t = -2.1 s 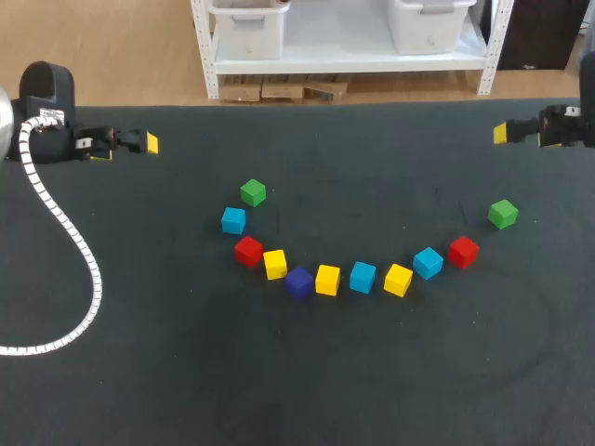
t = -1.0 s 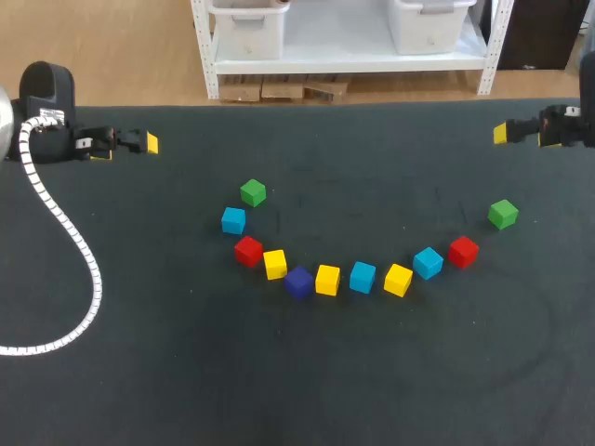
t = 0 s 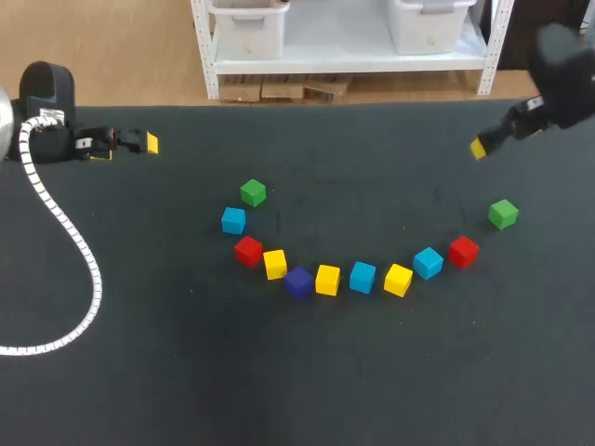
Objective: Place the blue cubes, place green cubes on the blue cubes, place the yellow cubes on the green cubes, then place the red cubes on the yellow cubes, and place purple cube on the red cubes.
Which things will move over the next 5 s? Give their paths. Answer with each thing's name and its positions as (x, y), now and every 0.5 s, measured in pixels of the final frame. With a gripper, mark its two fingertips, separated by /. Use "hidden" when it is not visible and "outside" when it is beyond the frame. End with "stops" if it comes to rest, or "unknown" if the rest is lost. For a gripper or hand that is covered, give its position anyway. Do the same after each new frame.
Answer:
light blue cube: (428, 263) (428, 263) (428, 263) (428, 263) (428, 264) (430, 256) (426, 230) (415, 204) (396, 202) (386, 202) (382, 204)
robot's right gripper: (479, 152)/(521, 135) (464, 214)/(489, 178) (441, 257)/(459, 223) (420, 274)/(441, 239) (422, 267)/(445, 233) (424, 261)/(435, 245) (426, 231)/(430, 218) (407, 208)/(405, 194) (390, 209)/(387, 196) (382, 208)/(380, 195) (381, 213)/(378, 192)

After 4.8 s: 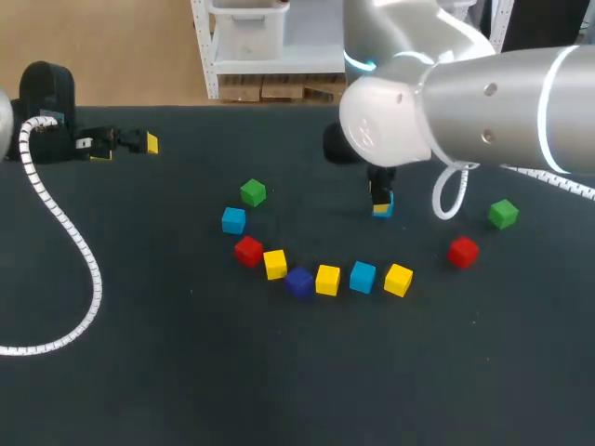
light blue cube: (363, 277) (363, 277) (363, 277) (363, 277) (363, 277) (363, 277) (363, 277) (363, 277) (363, 277) (362, 276) (361, 254)
robot's right gripper: (380, 210)/(378, 197) (385, 215)/(379, 180) (383, 209)/(380, 195) (382, 208)/(380, 195) (384, 197)/(390, 163) (393, 209)/(398, 174) (384, 261)/(382, 219) (370, 289)/(372, 245) (362, 295)/(365, 251) (362, 286)/(364, 265) (364, 268)/(363, 253)

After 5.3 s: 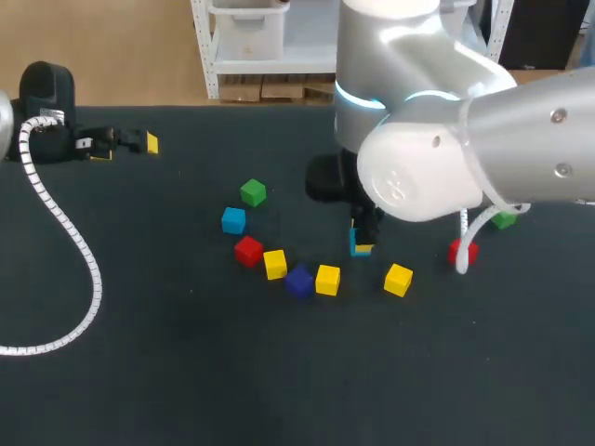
light blue cube: (361, 242) (351, 217) (354, 203) stops
robot's right gripper: (362, 250)/(360, 236) (353, 224)/(352, 211) (356, 208)/(355, 196) (356, 207)/(356, 195) (357, 208)/(357, 196) (357, 213)/(357, 194) (358, 212)/(355, 179) (357, 218)/(353, 184) (355, 208)/(354, 196) (356, 212)/(354, 193) (355, 208)/(352, 174)

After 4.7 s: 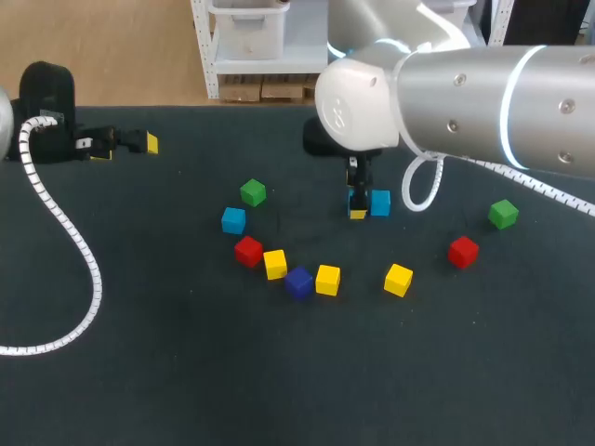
robot's left gripper: (109, 153)/(152, 148) (109, 153)/(152, 148) (109, 153)/(152, 148) (109, 153)/(152, 148) (109, 153)/(152, 148) (109, 153)/(152, 148) (109, 153)/(152, 148) (109, 153)/(152, 148) (109, 153)/(152, 148) (107, 149)/(151, 148) (151, 149)/(198, 171)
robot's right gripper: (357, 216)/(353, 187) (360, 191)/(359, 157) (394, 143)/(401, 108) (427, 118)/(443, 83) (457, 98)/(482, 66) (499, 99)/(531, 73) (527, 112)/(562, 90) (535, 120)/(572, 98) stops

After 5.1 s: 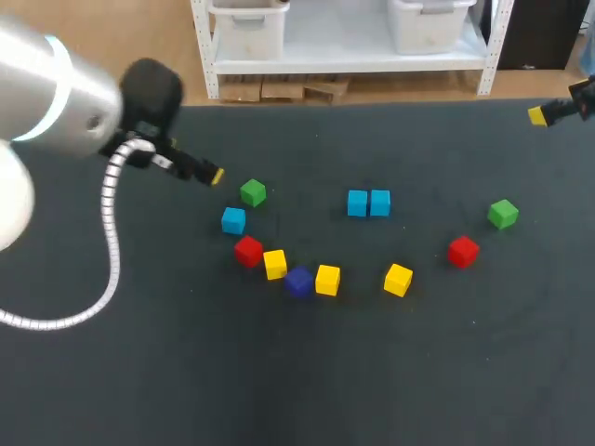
light blue cube: (233, 220) (233, 220) (233, 220) (233, 220) (233, 220) (233, 220) (234, 219) (234, 218) (234, 215) (262, 193) (296, 198)
robot's left gripper: (166, 147)/(211, 174) (202, 153)/(230, 202) (222, 168)/(222, 219) (231, 170)/(217, 217) (231, 168)/(221, 214) (238, 185)/(222, 228) (238, 195)/(229, 233) (234, 202)/(228, 231) (235, 209)/(232, 221) (258, 178)/(257, 191) (304, 188)/(300, 201)

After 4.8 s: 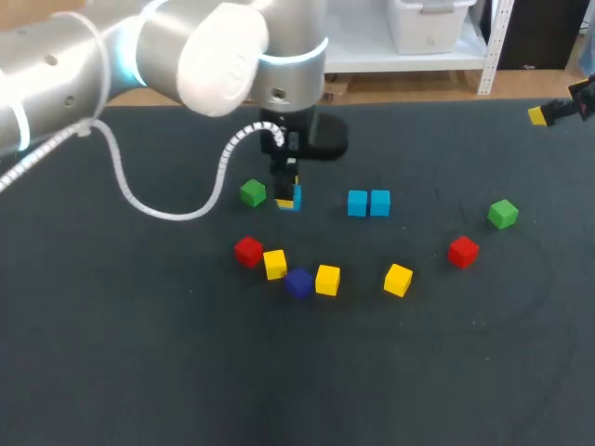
light blue cube: (290, 198) (305, 198) (320, 198) (331, 199) (334, 202) stops
robot's left gripper: (288, 190)/(285, 203) (318, 181)/(315, 193) (327, 185)/(324, 197) (328, 193)/(327, 205) (333, 196)/(333, 207) (333, 197)/(333, 208) (334, 194)/(333, 212) (312, 173)/(313, 206) (310, 173)/(308, 207) (284, 171)/(281, 207) (238, 171)/(251, 208)

